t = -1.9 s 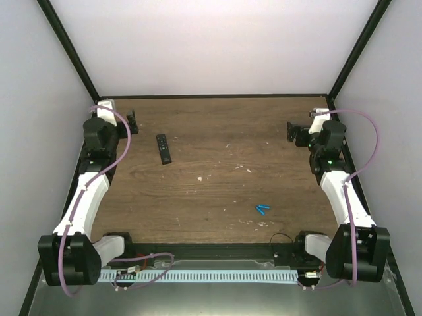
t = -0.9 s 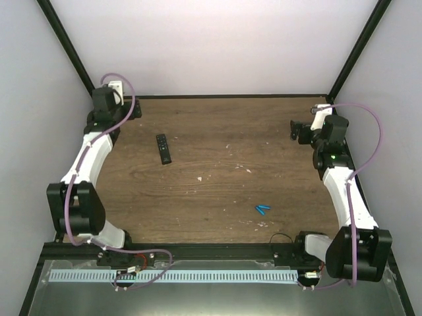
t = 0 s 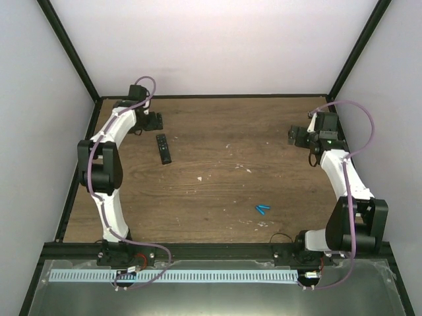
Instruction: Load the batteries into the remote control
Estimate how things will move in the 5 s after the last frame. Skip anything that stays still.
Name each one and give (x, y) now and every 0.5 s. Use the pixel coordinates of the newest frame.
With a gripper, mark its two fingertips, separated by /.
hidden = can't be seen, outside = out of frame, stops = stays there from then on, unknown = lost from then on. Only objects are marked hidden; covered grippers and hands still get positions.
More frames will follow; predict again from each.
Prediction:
black remote control: (164, 149) (164, 149) (164, 149) (164, 149) (164, 149) (166, 148) (178, 142) (195, 139) (204, 138) stops
robot's left gripper: (138, 128)/(160, 126) (146, 135)/(166, 130) (147, 140)/(166, 135) (151, 142)/(168, 138) (154, 146)/(169, 142) (159, 146)/(167, 144) (168, 145)/(176, 142) (194, 129)/(201, 126) (202, 132)/(209, 129) (200, 130)/(207, 127) (197, 129)/(205, 126)
robot's right gripper: (291, 132)/(316, 137) (290, 135)/(314, 141) (289, 137)/(313, 142) (289, 138)/(313, 143) (288, 138)/(313, 144) (282, 140)/(306, 143) (246, 140)/(265, 140) (209, 139)/(223, 137) (204, 144)/(215, 143) (203, 145)/(209, 145) (202, 145)/(206, 144)

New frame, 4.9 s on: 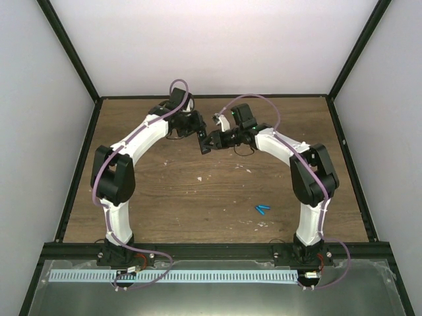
black remote control: (202, 136) (202, 135) (202, 133) (206, 131) (220, 117) (215, 120) (211, 124) (209, 125) (208, 125) (208, 124) (200, 124)
black battery cover: hidden hidden hidden hidden hidden hidden (220, 130) (219, 130) (218, 129) (218, 129) (209, 132)
robot's left gripper: (197, 129)/(205, 126) (196, 128)/(204, 125) (195, 127)/(203, 124) (185, 127)/(199, 118) (177, 111)/(188, 96) (186, 116)/(194, 102) (190, 121)/(199, 108) (192, 119)/(199, 110) (194, 117)/(198, 111) (196, 113)/(197, 111) (192, 115)/(194, 114)
robot's right gripper: (202, 144)/(206, 144) (202, 147)/(205, 147) (202, 146)/(204, 146) (208, 144)/(210, 144) (228, 127)/(230, 126) (227, 126)/(228, 125) (222, 129)/(224, 127) (220, 129)/(221, 128) (218, 127)/(219, 126) (218, 127)/(219, 125) (213, 135)/(232, 117)

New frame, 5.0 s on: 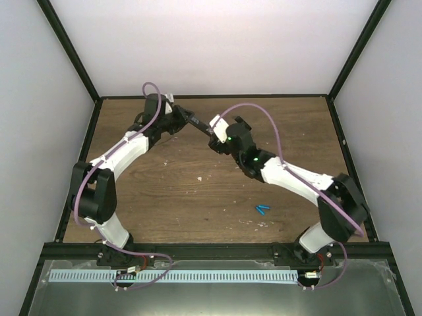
black remote control: (199, 124) (204, 131) (207, 133) (208, 132) (208, 132) (208, 132) (208, 132) (208, 132) (208, 134) (208, 135) (195, 126)
black battery cover: (208, 132) (212, 139) (215, 142) (216, 141) (216, 141) (216, 141) (216, 141) (216, 142) (217, 144) (218, 147) (221, 171)
robot's left gripper: (192, 116)/(193, 114) (196, 117)/(197, 117) (203, 119)/(204, 119) (205, 118)/(205, 118) (205, 117)/(205, 117) (204, 117)/(205, 117) (204, 117)/(205, 117) (204, 119)/(205, 118) (204, 121)/(204, 120) (204, 122)/(204, 122) (188, 113)/(189, 112)
robot's right gripper: (213, 135)/(233, 117) (214, 149)/(229, 128) (213, 150)/(226, 129) (214, 148)/(223, 133) (216, 149)/(222, 140) (217, 149)/(222, 141) (217, 150)/(222, 142) (217, 151)/(222, 143) (218, 153)/(223, 145) (219, 156)/(224, 148) (225, 168)/(230, 160)

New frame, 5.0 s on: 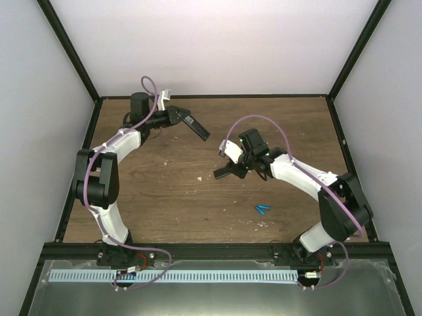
black remote control: (194, 125) (185, 128) (184, 128) (182, 127) (179, 127) (177, 126) (169, 125) (161, 128) stops
black battery cover: (222, 172) (220, 172) (220, 172) (216, 170) (209, 167) (204, 165) (204, 165) (204, 165) (204, 165) (207, 166) (218, 165)
robot's left gripper: (188, 113)/(189, 112) (178, 116)/(179, 115) (176, 115)/(178, 115) (175, 115)/(176, 115) (173, 116)/(174, 115) (170, 114)/(172, 113) (162, 113)/(163, 112) (152, 116)/(153, 115) stops
robot's right gripper: (226, 168)/(230, 160) (225, 178)/(231, 167) (225, 175)/(231, 164) (225, 171)/(231, 159) (218, 161)/(225, 150) (212, 163)/(218, 151) (198, 152)/(207, 139) (195, 159)/(204, 146) (195, 163)/(204, 150) (202, 168)/(212, 155) (214, 168)/(225, 156)

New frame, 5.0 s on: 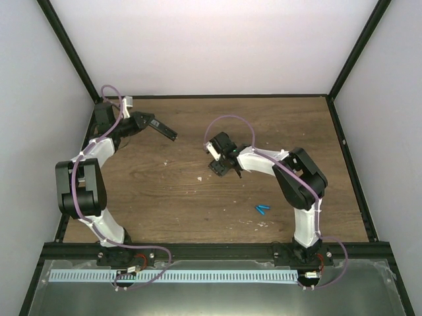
black remote control: (161, 128) (172, 135) (182, 147) (187, 149) (188, 151) (187, 150) (187, 150) (187, 150) (188, 164) (192, 175) (199, 177)
blue battery: (260, 210) (260, 210) (260, 210) (260, 210) (260, 210) (259, 212) (258, 213) (251, 210) (238, 195) (222, 179) (213, 175)
robot's left gripper: (153, 117)/(154, 116) (156, 118)/(157, 117) (175, 134)/(176, 134) (180, 135)/(182, 135) (182, 137)/(183, 136) (181, 136)/(183, 136) (181, 136)/(183, 136) (181, 136)/(182, 135) (183, 149)/(184, 149) (186, 161)/(187, 160) (194, 162)/(195, 162)
robot's right gripper: (215, 168)/(227, 156) (225, 174)/(238, 163) (236, 190)/(251, 186) (249, 209)/(262, 209) (250, 209)/(262, 208) (250, 208)/(260, 208) (252, 210)/(258, 209) (251, 207)/(252, 207) (237, 189)/(238, 189) (219, 172)/(219, 172) (209, 167)/(209, 166)

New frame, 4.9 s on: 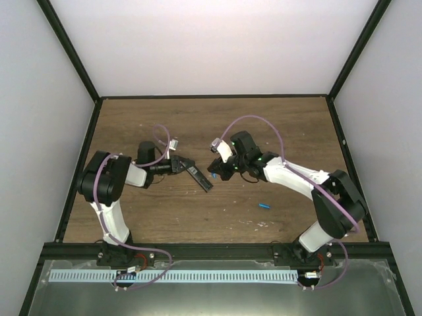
blue battery: (214, 174) (209, 180) (208, 182) (207, 183) (207, 183) (206, 184) (206, 184) (206, 184) (206, 184) (209, 182) (212, 182)
robot's right gripper: (210, 167)/(211, 167) (206, 173)/(206, 173) (204, 178)/(204, 177) (203, 177)/(203, 177) (203, 178)/(203, 178) (203, 179)/(203, 178) (203, 180)/(204, 177) (202, 178)/(206, 170) (210, 169)/(214, 162) (213, 178)/(216, 173) (211, 172)/(215, 170)

